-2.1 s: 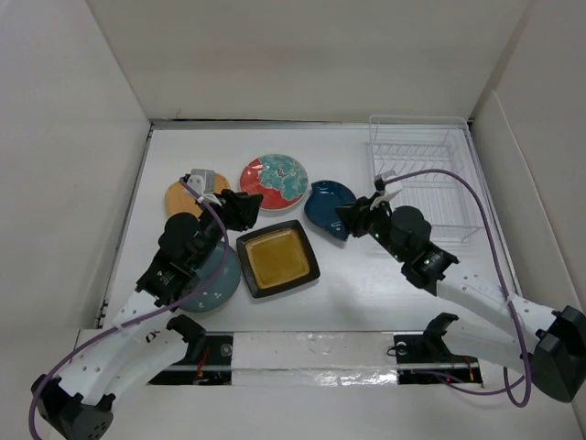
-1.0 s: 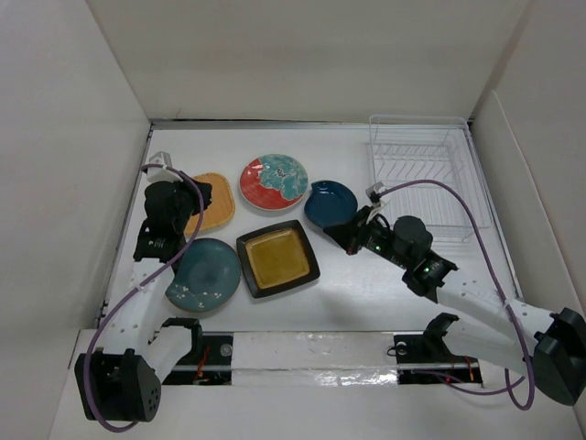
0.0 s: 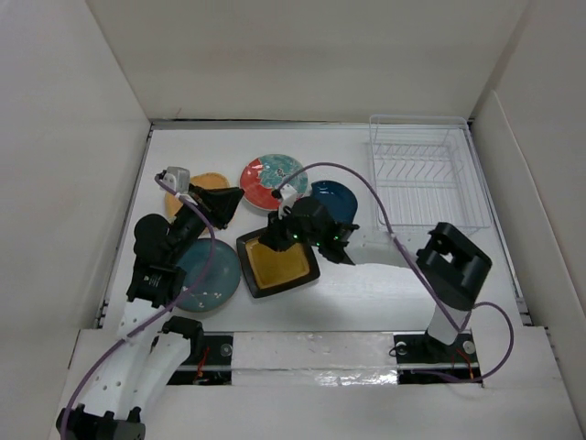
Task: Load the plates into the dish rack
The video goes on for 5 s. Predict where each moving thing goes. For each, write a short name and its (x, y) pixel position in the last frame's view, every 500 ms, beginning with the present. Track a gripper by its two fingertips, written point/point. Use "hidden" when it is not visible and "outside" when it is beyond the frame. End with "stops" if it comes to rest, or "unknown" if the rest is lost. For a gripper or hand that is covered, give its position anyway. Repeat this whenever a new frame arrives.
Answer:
orange woven square plate: (200, 203) (200, 203) (198, 203) (196, 203) (195, 202) (194, 188) (256, 149) (400, 107) (476, 115) (502, 124) (487, 132)
robot's left gripper: (239, 187)/(240, 188) (238, 197)/(240, 198) (241, 201)/(243, 202) (239, 201)/(241, 202) (239, 201)/(242, 202) (240, 202)/(244, 203) (240, 202)/(244, 204) (239, 207)/(242, 209) (232, 220)/(236, 225) stops
robot's right gripper: (260, 238)/(262, 236) (230, 218)/(242, 219) (227, 209)/(238, 213) (224, 209)/(228, 211) (226, 209)/(228, 210) (223, 188)/(225, 189) (288, 152)/(289, 153) (435, 117)/(436, 119) (506, 122)/(509, 124) (526, 126)/(529, 128) (508, 122)/(511, 123)

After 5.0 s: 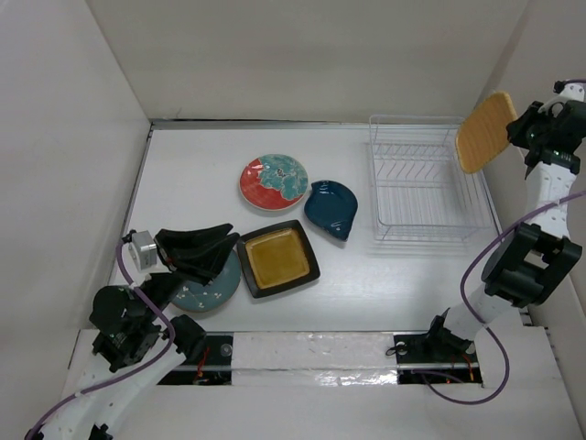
orange woven square plate: (487, 132) (483, 135) (471, 140) (462, 145) stops
red and teal floral plate: (274, 181) (274, 181) (274, 181) (274, 181) (274, 181) (274, 181) (274, 181) (274, 181) (272, 183) (261, 188) (299, 170)
robot's left gripper: (233, 223)/(237, 228) (235, 222)/(239, 227) (237, 220)/(241, 225) (239, 219)/(243, 224) (239, 219)/(243, 224) (243, 221)/(243, 221) (246, 218)/(246, 218) (250, 216)/(250, 216) stops
robot's right gripper: (510, 124)/(513, 124) (505, 125)/(508, 125) (489, 128)/(493, 128) (476, 138)/(485, 139) (476, 117)/(493, 121) (368, 82)/(368, 82) (285, 157)/(291, 155) (295, 165)/(305, 163) (292, 174)/(301, 173) (286, 177)/(286, 177) (276, 166)/(277, 166)

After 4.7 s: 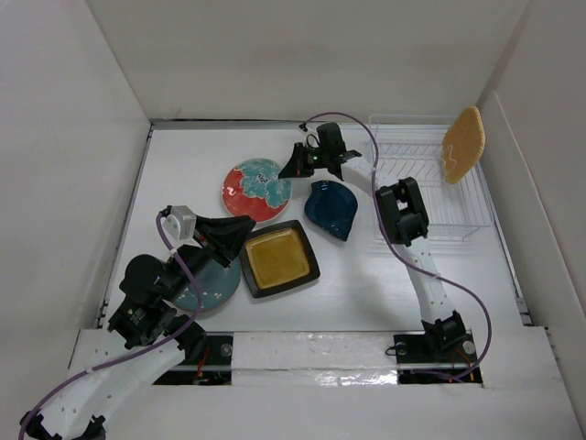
red and teal floral plate: (256, 190) (327, 157) (397, 125) (448, 110) (458, 120) (463, 128) (459, 135) (455, 143) (452, 148) stops
robot's right gripper: (280, 175)/(280, 175) (291, 148)/(291, 148) (446, 86)/(447, 87) (480, 101)/(482, 101) (494, 102)/(496, 102) (488, 110)/(489, 110) (473, 126)/(475, 126) (466, 122)/(481, 122) (466, 88)/(466, 88) (315, 202)/(315, 202) (311, 259)/(322, 258)

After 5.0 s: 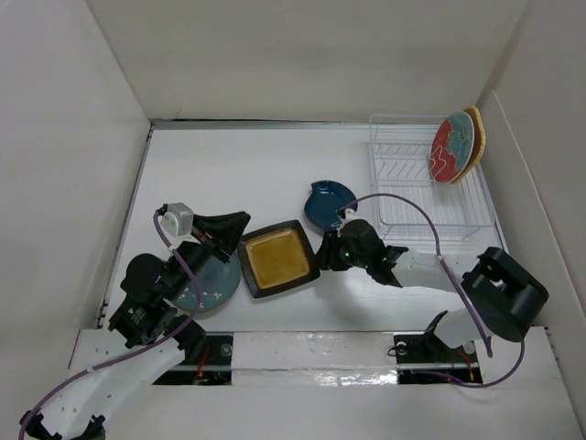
black-rimmed yellow square plate: (278, 258) (277, 258) (275, 258) (285, 238) (317, 196) (425, 104) (469, 110) (458, 121) (442, 131) (445, 130) (453, 129)
robot's left gripper: (248, 211)/(249, 212) (249, 211)/(251, 212) (249, 211)/(251, 212) (249, 211)/(251, 212) (248, 212)/(250, 213) (243, 217)/(245, 218) (236, 222)/(237, 224) stops
robot's right gripper: (311, 259)/(322, 258) (304, 262)/(315, 262) (301, 256)/(304, 257) (310, 251)/(311, 252) (340, 194)/(341, 194) (450, 113)/(451, 114) (493, 111)/(495, 111) (480, 120)/(482, 120) (464, 128)/(466, 128) (469, 126)/(470, 126) (476, 125)/(477, 125)

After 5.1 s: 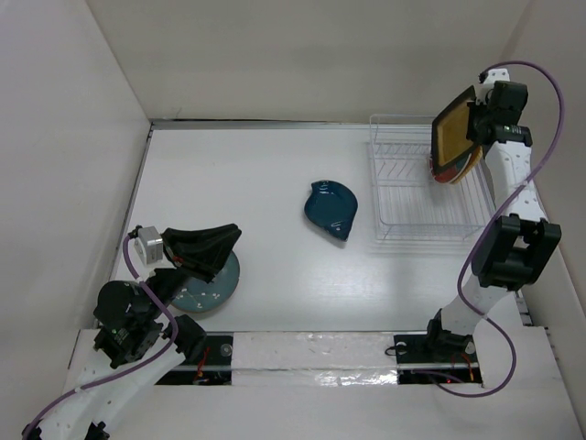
black-rimmed yellow square plate: (455, 129) (442, 134) (437, 139) (433, 145) stops
round grey-teal plate: (203, 274) (203, 274) (203, 274) (203, 274) (203, 274) (203, 274) (203, 274) (202, 275) (222, 246) (311, 158) (410, 109)
robot's left gripper: (238, 223)/(240, 225) (238, 223)/(240, 225) (238, 223)/(239, 225) (238, 223)/(239, 225) (241, 221)/(243, 223) (226, 206)/(226, 206) (207, 198)/(210, 198) (216, 197)/(219, 198) (214, 199)/(217, 199) (221, 203)/(224, 204) (225, 211)/(228, 212)
robot's right gripper: (477, 127)/(478, 127) (463, 130)/(465, 130) (450, 134)/(452, 134) (451, 131)/(460, 129) (438, 110)/(460, 110) (302, 165)/(302, 165) (243, 245)/(254, 242) (223, 268)/(230, 266) (234, 260)/(235, 259) (333, 144)/(334, 144) (447, 110)/(449, 110)

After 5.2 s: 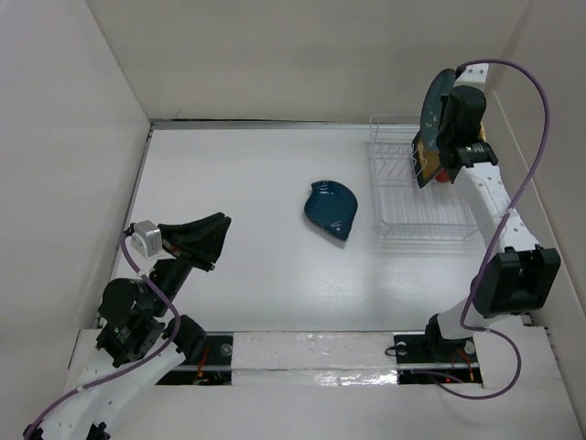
round grey-teal plate: (439, 110) (431, 134) (424, 145) (419, 147) stops
dark blue leaf-shaped plate: (331, 209) (331, 209) (331, 209) (331, 209) (331, 209) (331, 209) (331, 209) (337, 207) (314, 211) (297, 216) (291, 222)
robot's left gripper: (225, 211)/(228, 213) (225, 212)/(229, 214) (226, 211)/(229, 213) (233, 210)/(236, 211) (254, 207)/(256, 207) (280, 213)/(292, 214) (299, 212)/(311, 212) (311, 208)/(311, 208) (289, 205)/(289, 205) (256, 195)/(256, 195) (261, 211)/(261, 211)
robot's right gripper: (460, 112)/(462, 112) (454, 131)/(455, 131) (444, 143)/(446, 143) (435, 140)/(441, 141) (423, 142)/(444, 147) (390, 172)/(406, 175) (357, 197)/(371, 197) (356, 198)/(370, 196) (358, 200)/(358, 200) (313, 224)/(331, 213) (290, 217)/(302, 209)

